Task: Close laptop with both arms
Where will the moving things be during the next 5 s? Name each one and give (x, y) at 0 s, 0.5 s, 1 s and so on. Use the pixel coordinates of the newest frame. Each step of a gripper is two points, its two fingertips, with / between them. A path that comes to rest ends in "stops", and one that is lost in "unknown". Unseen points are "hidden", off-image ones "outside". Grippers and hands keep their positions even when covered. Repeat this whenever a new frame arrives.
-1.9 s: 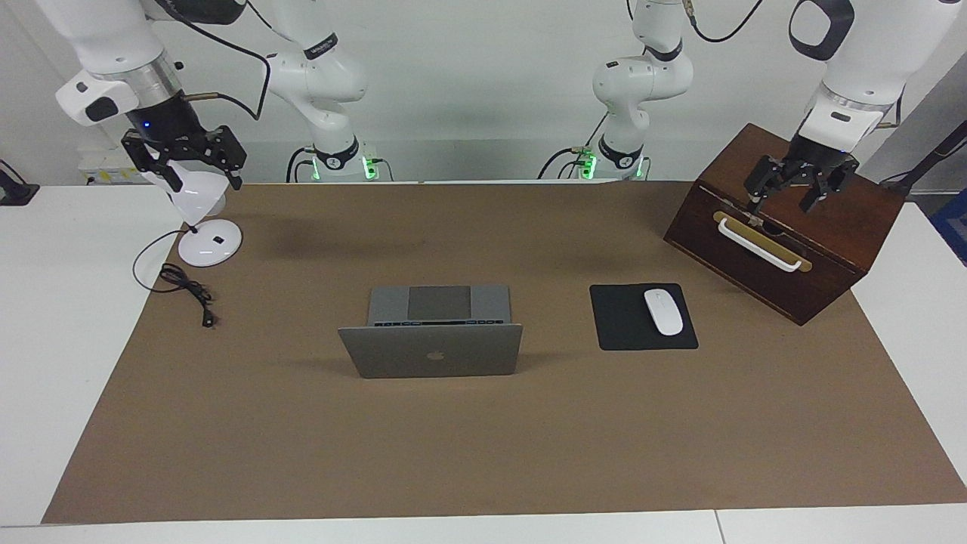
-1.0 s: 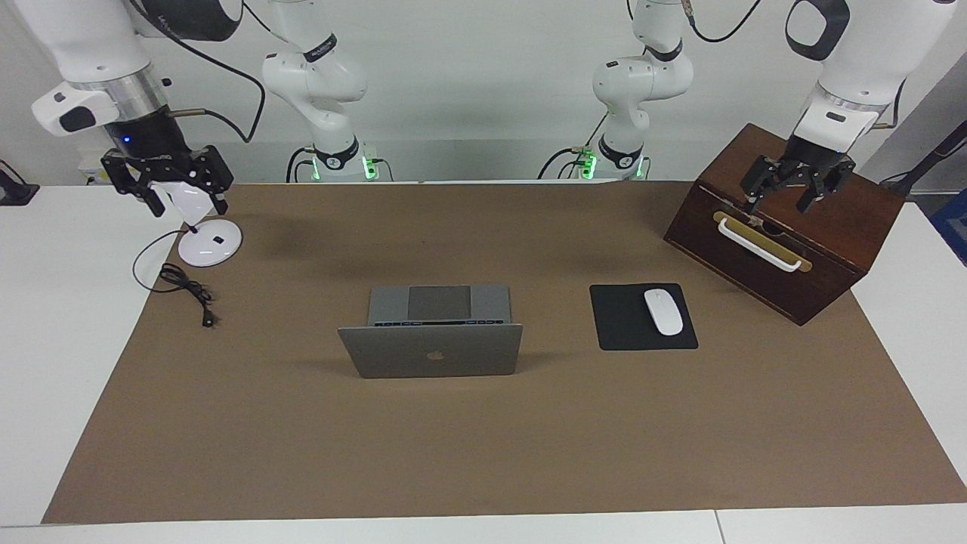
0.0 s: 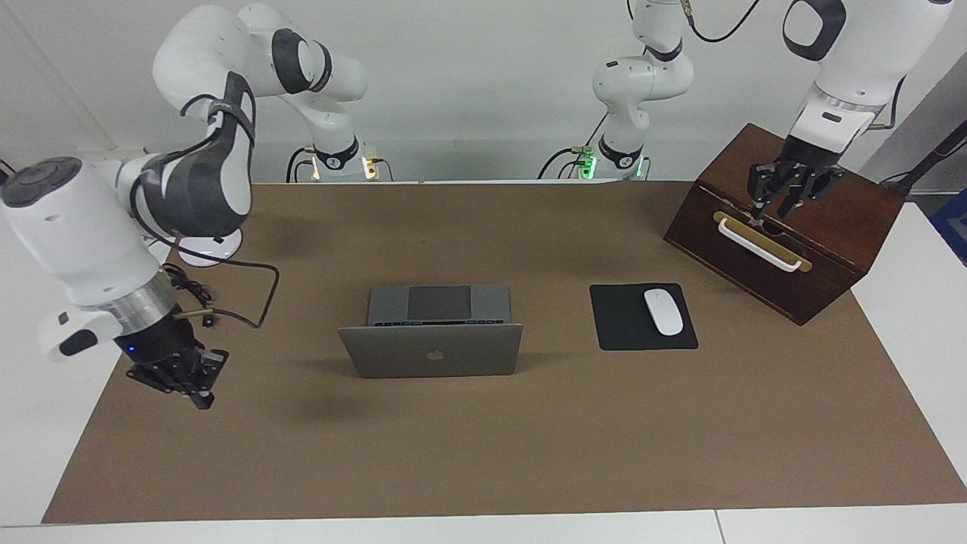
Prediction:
robot's left gripper: (757, 215)/(784, 214) (761, 218)/(761, 218) (736, 218)/(737, 218) (657, 226)/(657, 226) (580, 226)/(580, 226) (539, 241)/(539, 241) (503, 267)/(503, 268) (492, 284)/(492, 284) stops
robot's right gripper: (206, 403)/(207, 403) (322, 404)/(323, 404) (375, 379)/(375, 379) (423, 363)/(423, 363) (423, 365)/(423, 365) (422, 366)/(423, 366) (421, 367)/(421, 367) (421, 366)/(421, 367) (433, 332)/(434, 332) (428, 300)/(428, 300) (424, 302)/(424, 302)

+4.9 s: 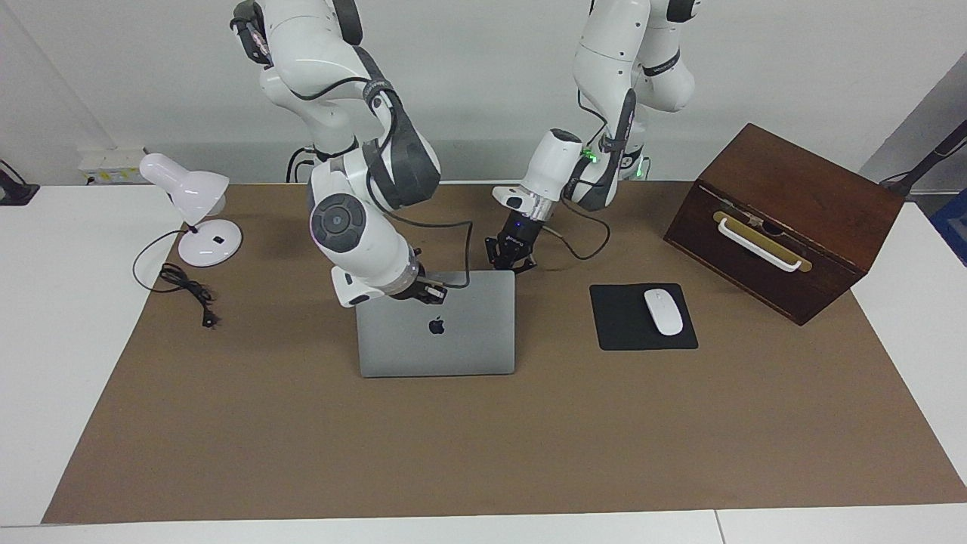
robot's left gripper: (495, 287)/(495, 287) (495, 287)/(495, 288) (495, 287)/(495, 288) (495, 287)/(495, 288) (495, 287)/(495, 288) (495, 288)/(496, 288) (496, 289)/(497, 289) (507, 292)/(507, 292) (529, 265)/(530, 265) (565, 241)/(566, 241) (620, 217)/(642, 222)
robot's right gripper: (425, 303)/(425, 303) (423, 302)/(423, 302) (424, 305)/(424, 305) (425, 310)/(425, 310) (431, 320)/(431, 320) (431, 321)/(432, 321) (416, 318)/(417, 318) (405, 323)/(405, 323) (394, 327)/(394, 327) (296, 340)/(316, 342) (180, 285)/(241, 286)

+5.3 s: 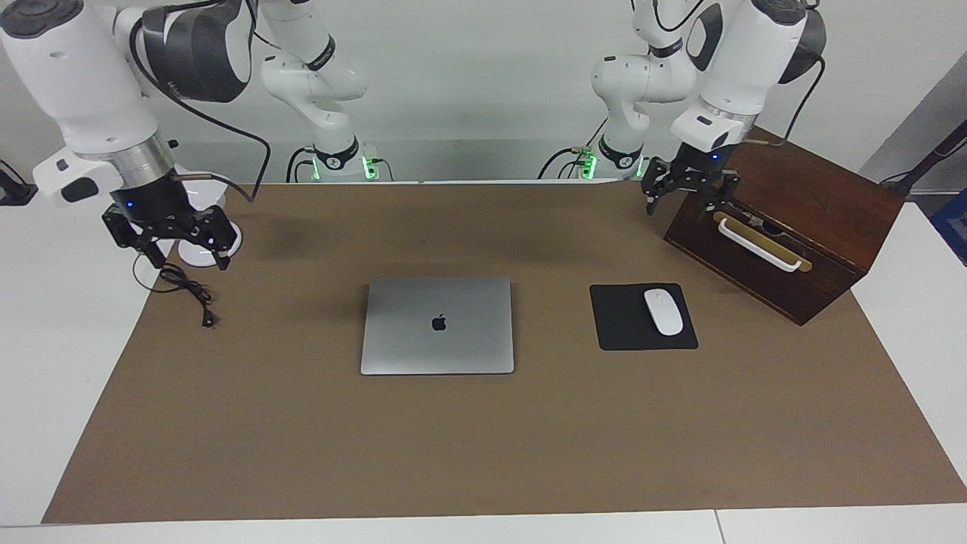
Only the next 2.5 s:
robot's left gripper: (668, 212)/(715, 216) (734, 205)/(781, 203) (750, 197)/(799, 196) stops
robot's right gripper: (169, 254)/(228, 256) (197, 219)/(252, 222) (197, 212)/(252, 215) (197, 212)/(251, 216) (196, 213)/(251, 216) (203, 213)/(259, 216)

